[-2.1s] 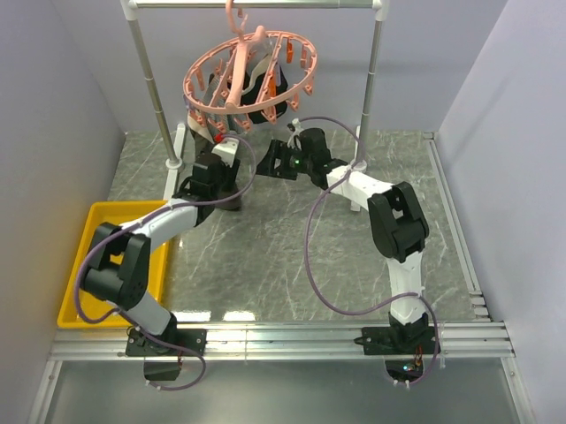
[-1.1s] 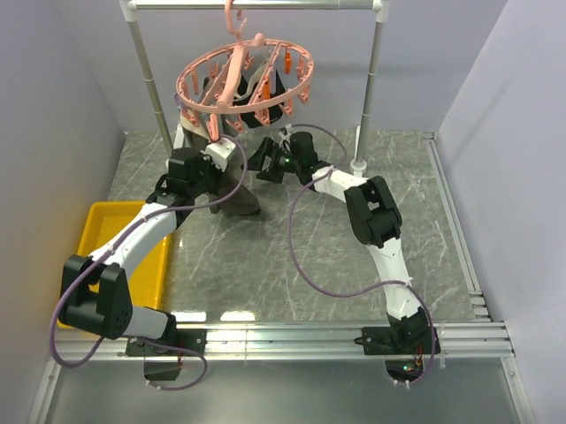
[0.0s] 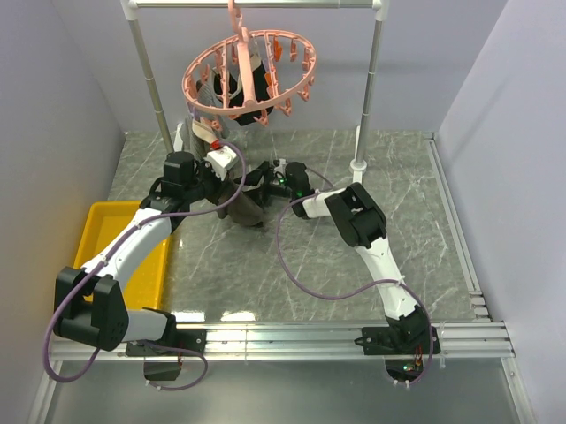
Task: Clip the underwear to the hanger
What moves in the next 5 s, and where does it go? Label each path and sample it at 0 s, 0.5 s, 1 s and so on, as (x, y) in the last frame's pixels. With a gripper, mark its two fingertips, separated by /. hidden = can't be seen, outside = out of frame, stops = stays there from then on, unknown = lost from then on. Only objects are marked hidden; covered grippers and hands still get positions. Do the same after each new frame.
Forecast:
olive underwear with beige waistband: (232, 183) (234, 184) (235, 181) (238, 184) (241, 188) (242, 192) (241, 194) (239, 195) (238, 196) (231, 196) (222, 194)
black underwear with beige trim: (247, 90) (243, 89) (247, 89) (247, 90) (239, 90) (231, 90) stops
grey striped underwear: (210, 117) (210, 117) (214, 118) (213, 120) (205, 126) (197, 131) (198, 132) (200, 134) (203, 136) (204, 138) (205, 141)
robot's left gripper: (231, 183)/(231, 183) (223, 181)/(223, 181) (212, 181)/(221, 186) (212, 187)/(225, 192) (231, 187)/(244, 190) (237, 190)/(251, 192) (248, 194)/(249, 194) (248, 204)/(248, 204) (250, 211)/(250, 211) (248, 208)/(248, 208) (196, 178)/(196, 178)
robot's right gripper: (234, 182)/(236, 195) (245, 180)/(245, 180) (256, 164)/(256, 164) (250, 199)/(250, 199) (243, 204)/(243, 204) (244, 204)/(244, 204) (241, 204)/(241, 204) (268, 185)/(281, 173) (237, 179)/(256, 172) (239, 183)/(239, 183) (244, 178)/(244, 178)

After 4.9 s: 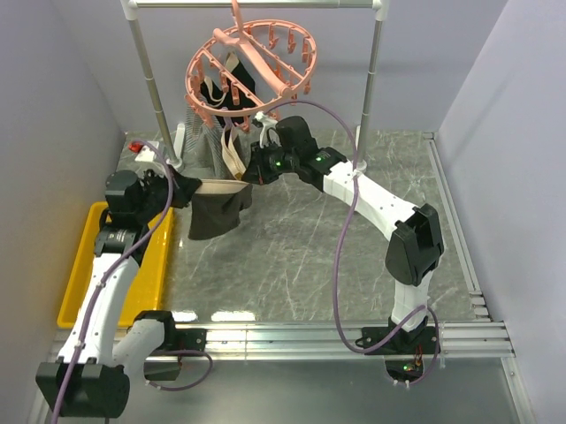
olive underwear with beige waistband: (221, 196) (227, 187) (232, 184) (236, 179) (241, 178) stops
robot's left gripper: (199, 180)/(199, 180) (204, 183)/(204, 183) (216, 189)/(217, 188) (217, 191)/(224, 189) (214, 185)/(225, 184) (213, 182)/(225, 186) (222, 171)/(234, 184) (240, 159)/(250, 175) (243, 156)/(255, 172) (241, 153)/(254, 170) (240, 152)/(254, 169)
robot's right gripper: (244, 179)/(244, 179) (244, 177)/(244, 177) (245, 180)/(249, 178) (250, 183)/(259, 179) (261, 188)/(278, 180) (271, 184)/(289, 177) (284, 159)/(299, 151) (278, 140)/(292, 123) (272, 129)/(288, 110) (265, 126)/(281, 108) (262, 121)/(278, 105)

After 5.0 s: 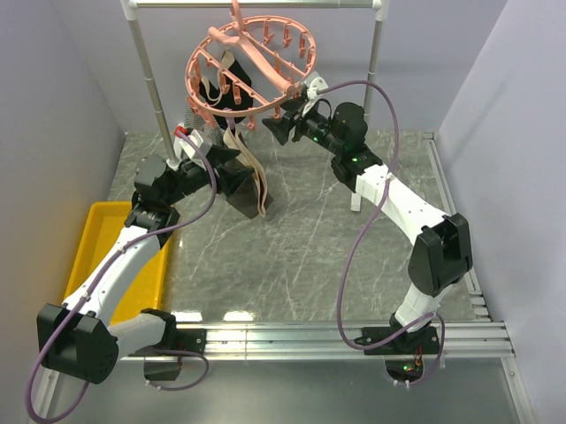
grey striped underwear: (204, 144) (204, 144) (201, 142) (193, 140) (198, 139) (206, 137) stops
robot's left gripper: (240, 152)/(253, 168) (238, 151)/(253, 167) (244, 143)/(260, 159) (260, 122)/(278, 137) (270, 117)/(273, 119) (269, 117)/(273, 120) (259, 124)/(273, 139) (260, 169)/(259, 198) (265, 200)/(248, 219) (266, 199)/(246, 214) (266, 192)/(246, 206)
robot's right gripper: (262, 120)/(278, 104) (265, 112)/(272, 105) (262, 111)/(268, 107) (261, 111)/(266, 108) (260, 112)/(265, 109) (261, 112)/(267, 110) (264, 111)/(264, 111) stops

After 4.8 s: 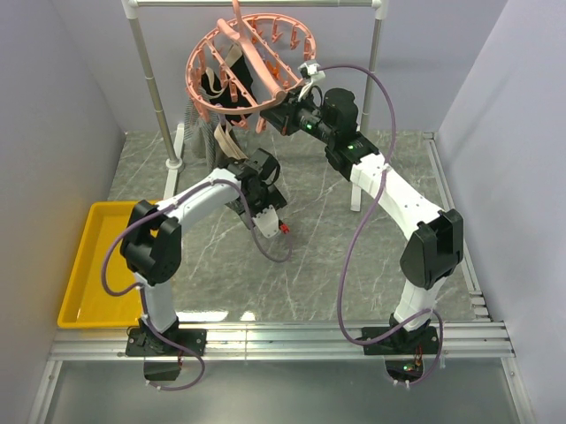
olive underwear with beige waistband: (240, 174) (239, 174) (238, 176) (241, 185) (241, 181) (241, 171) (241, 169) (240, 164) stops
robot's left gripper: (268, 194)/(247, 208) (258, 193)/(251, 197) (261, 196)/(261, 196) (256, 190)/(256, 190) (244, 174)/(244, 174) (245, 148)/(245, 148) (246, 146)/(246, 146) (245, 140)/(245, 140) (245, 139)/(245, 139) (248, 140)/(248, 140) (251, 130)/(251, 130)

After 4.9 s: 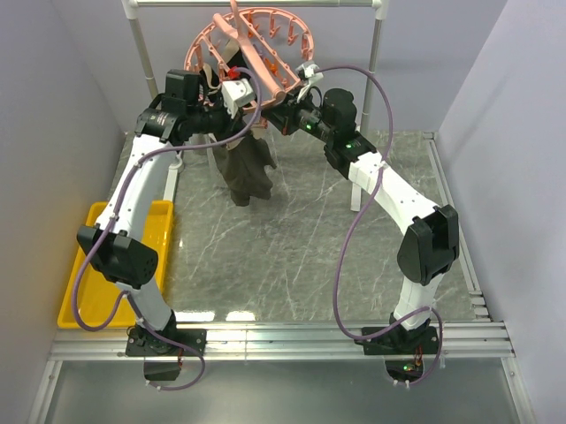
pink round clip hanger: (249, 60) (249, 60) (249, 59) (248, 60) (256, 63) (285, 66) (299, 68) (292, 66) (287, 64) stops
olive underwear with beige waistband: (244, 163) (243, 163) (242, 163) (243, 163) (255, 158) (275, 158) (285, 157) (286, 153) (290, 152) (300, 152) (303, 151)
black underwear with beige trim: (226, 80) (226, 80) (225, 80) (225, 80) (230, 80) (266, 81) (281, 83) (270, 84) (260, 83) (255, 84) (252, 84)
grey striped underwear: (205, 137) (205, 137) (205, 137) (206, 138) (211, 143) (242, 129) (256, 128) (252, 139) (250, 147) stops
robot's left gripper: (251, 132)/(251, 132) (252, 131)/(252, 131) (252, 132)/(252, 132) (252, 132)/(252, 132) (252, 137)/(253, 139) (252, 126)/(267, 143) (244, 131)/(262, 151) (246, 131)/(263, 152) (241, 130)/(259, 150) (238, 132)/(257, 151) (226, 132)/(245, 146)
robot's right gripper: (264, 111)/(264, 111) (263, 112)/(266, 110) (259, 112)/(266, 109) (259, 113)/(269, 109) (263, 125)/(279, 116) (273, 145)/(291, 133) (282, 151)/(302, 134) (286, 140)/(305, 113) (290, 140)/(311, 114) (301, 128)/(325, 105) (316, 132)/(341, 107)

